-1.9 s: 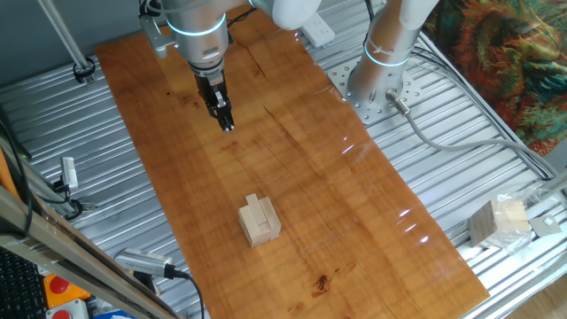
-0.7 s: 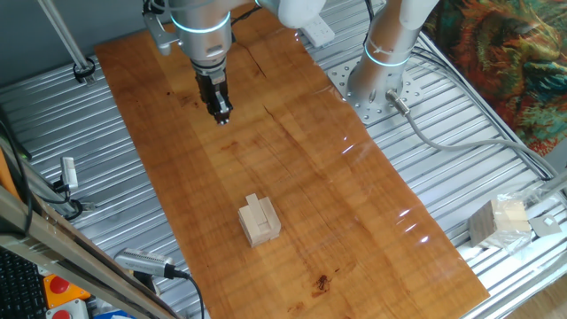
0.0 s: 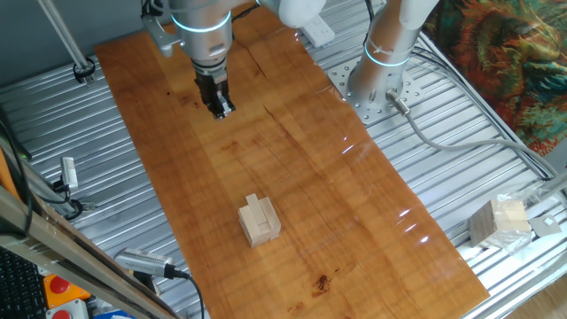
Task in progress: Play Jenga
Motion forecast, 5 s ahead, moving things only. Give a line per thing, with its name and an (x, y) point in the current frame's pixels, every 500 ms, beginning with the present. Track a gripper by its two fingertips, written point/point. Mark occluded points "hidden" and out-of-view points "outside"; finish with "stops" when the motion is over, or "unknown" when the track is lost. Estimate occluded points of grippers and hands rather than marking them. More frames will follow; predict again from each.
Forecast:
gripper: (218, 118)/(218, 118) (220, 122)/(220, 122) (226, 144)/(226, 144) (226, 165)/(226, 165) (221, 191)/(221, 191) (221, 191)/(221, 191) (225, 188)/(219, 191) (232, 185)/(211, 195) stops

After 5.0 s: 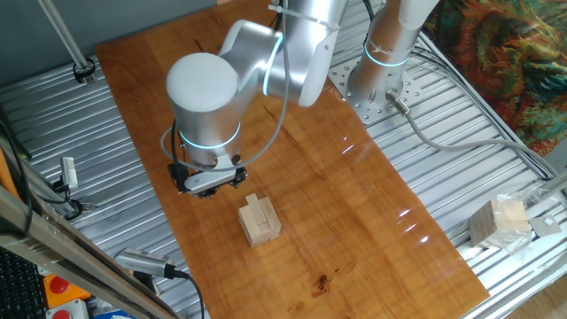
gripper: (234, 185)/(208, 195) (232, 185)/(210, 195) (233, 185)/(210, 195) (233, 184)/(210, 194) (232, 185)/(210, 195) (230, 189)/(215, 196) (241, 188)/(218, 198) (254, 182)/(232, 191) (259, 194)/(237, 204) stops

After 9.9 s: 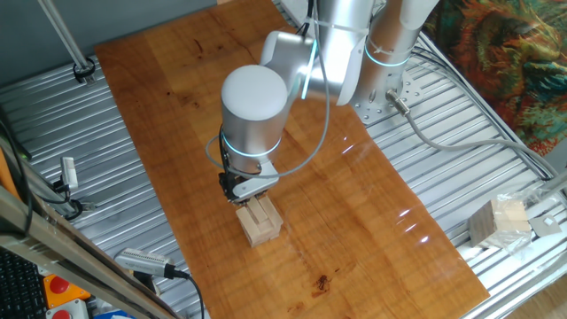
light wooden Jenga block: (257, 210) (256, 207) (255, 204) (254, 201) (254, 198) (252, 193) (250, 185) (248, 176) (245, 169) (240, 160) (235, 153)
gripper: (253, 198)/(245, 202) (251, 195)/(243, 199) (250, 193)/(242, 197) (250, 191)/(242, 195) (250, 188)/(242, 192) (248, 183)/(240, 187) (245, 176)/(238, 180) (243, 166)/(235, 170) (242, 160)/(234, 163) (242, 151)/(233, 151) (242, 147)/(234, 144)

